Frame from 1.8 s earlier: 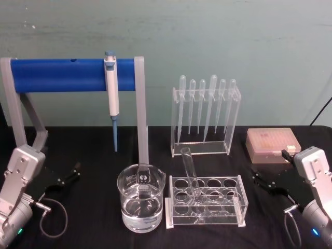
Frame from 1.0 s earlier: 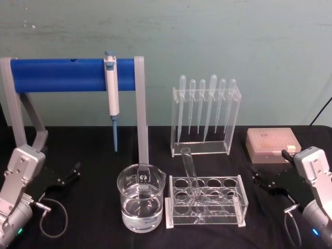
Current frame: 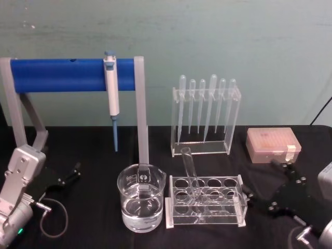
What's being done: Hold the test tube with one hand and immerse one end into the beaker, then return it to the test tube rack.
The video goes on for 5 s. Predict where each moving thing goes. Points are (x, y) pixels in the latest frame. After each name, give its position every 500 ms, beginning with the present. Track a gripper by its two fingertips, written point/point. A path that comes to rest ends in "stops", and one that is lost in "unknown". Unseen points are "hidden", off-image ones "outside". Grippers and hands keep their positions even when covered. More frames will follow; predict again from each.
glass test tube: (193, 183) (193, 183) (193, 183) (193, 183) (197, 171) (209, 143) (214, 132) stops
robot's right gripper: (245, 188)/(273, 163) (191, 184)/(214, 158) (175, 179)/(196, 155) (177, 173)/(189, 159) (184, 161)/(189, 156) (204, 119)/(211, 114) (210, 112)/(217, 107) stops

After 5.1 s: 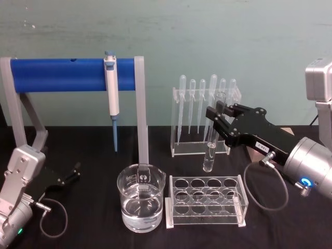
glass test tube: (214, 132) (214, 132) (207, 131) (171, 132) (140, 145) (139, 170) (141, 178) (143, 183) stops
robot's right gripper: (210, 112)/(216, 107) (210, 112)/(216, 107) (209, 112)/(215, 107) (159, 110)/(166, 104) (131, 125)/(137, 119) (131, 158)/(136, 151) (133, 168)/(139, 162) stops

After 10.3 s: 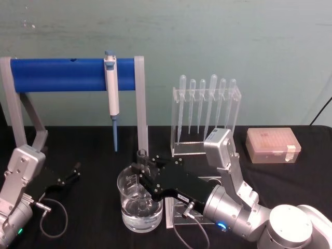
glass test tube: (143, 183) (146, 159) (150, 136) (164, 134) (186, 145) (203, 155) (200, 160) (200, 165) (199, 173) (197, 179) (195, 181)
robot's right gripper: (135, 166)/(140, 160) (134, 161)/(140, 155) (133, 123)/(139, 116) (175, 103)/(181, 97) (201, 125)/(207, 119) (197, 136)/(203, 131) (193, 141)/(200, 136) (194, 146)/(200, 141) (192, 154)/(198, 150) (191, 163)/(197, 158) (187, 160)/(201, 147)

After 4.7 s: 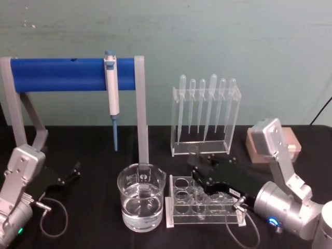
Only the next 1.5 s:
robot's right gripper: (190, 165)/(197, 159) (198, 154)/(218, 139) (256, 169)/(288, 155) (249, 168)/(280, 153)

